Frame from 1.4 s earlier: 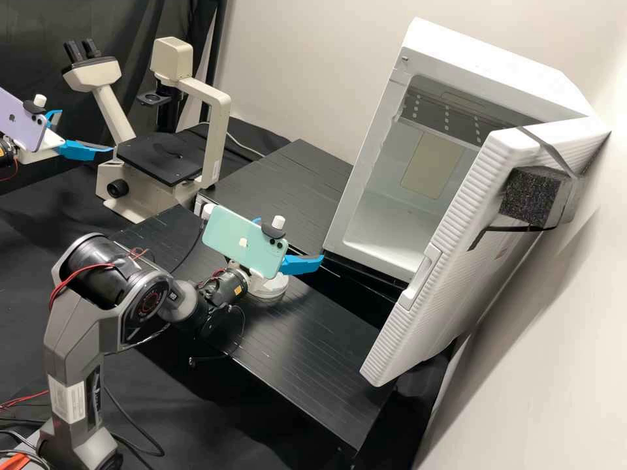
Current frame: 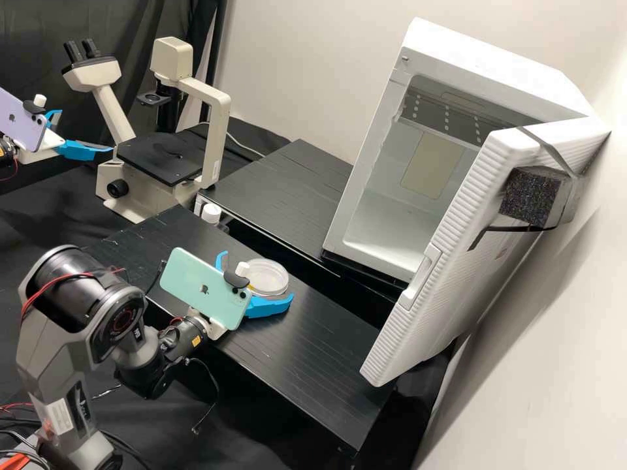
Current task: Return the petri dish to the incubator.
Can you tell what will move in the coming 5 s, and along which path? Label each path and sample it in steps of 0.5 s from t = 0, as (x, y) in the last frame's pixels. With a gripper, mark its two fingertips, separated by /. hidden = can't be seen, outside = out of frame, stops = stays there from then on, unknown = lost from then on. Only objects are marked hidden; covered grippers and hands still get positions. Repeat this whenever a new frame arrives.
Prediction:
clear petri dish: (264, 278) (264, 278) (263, 277) (262, 275) (273, 273) (332, 266) (381, 255) (412, 238) (422, 234) stops
robot's right gripper: (287, 300)/(226, 259) (278, 291)/(237, 266) (279, 291)/(238, 266) (281, 291)/(240, 266) (281, 291)/(240, 266) (336, 300)/(298, 268) (409, 268)/(371, 237) (447, 255)/(410, 226) (437, 251)/(402, 224) (446, 264)/(395, 222) (440, 265)/(389, 225)

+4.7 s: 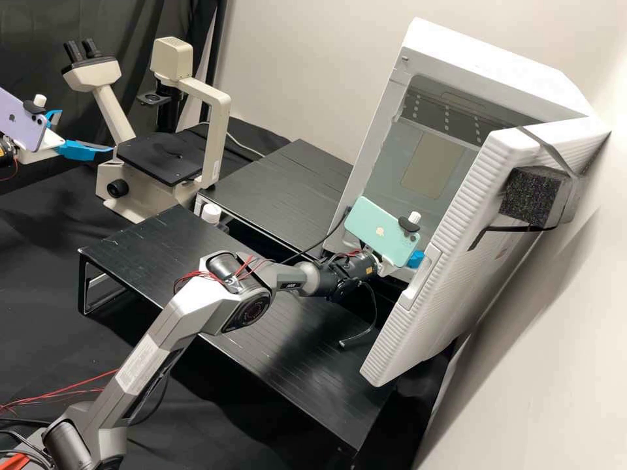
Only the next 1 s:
robot's right gripper: (446, 264)/(396, 222) (437, 264)/(384, 222) (436, 279)/(380, 222)

